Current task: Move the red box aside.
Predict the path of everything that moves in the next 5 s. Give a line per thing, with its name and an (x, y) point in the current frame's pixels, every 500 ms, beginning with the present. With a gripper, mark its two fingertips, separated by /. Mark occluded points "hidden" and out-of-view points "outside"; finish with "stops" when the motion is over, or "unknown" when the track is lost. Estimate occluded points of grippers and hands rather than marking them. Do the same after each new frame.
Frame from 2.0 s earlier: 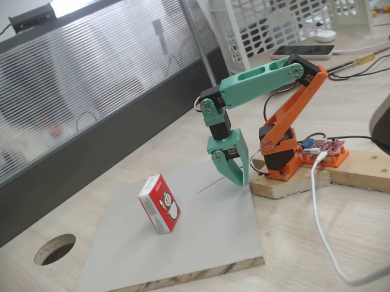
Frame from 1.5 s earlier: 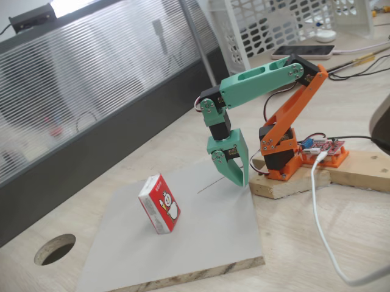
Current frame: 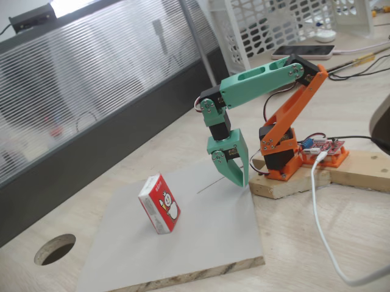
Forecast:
red box with snowman print: (160, 204) (160, 204) (160, 204) (160, 204) (160, 204) (138, 255) (156, 291) stops
green robot gripper: (242, 186)/(246, 185) (223, 189)/(228, 188) (204, 192)/(210, 192) (196, 188)/(199, 188) (196, 167)/(199, 168) (163, 230)/(167, 231) (207, 248)/(210, 247) (213, 218)/(217, 217) (224, 187)/(229, 186) (231, 185)/(236, 184) (238, 183)/(243, 182)

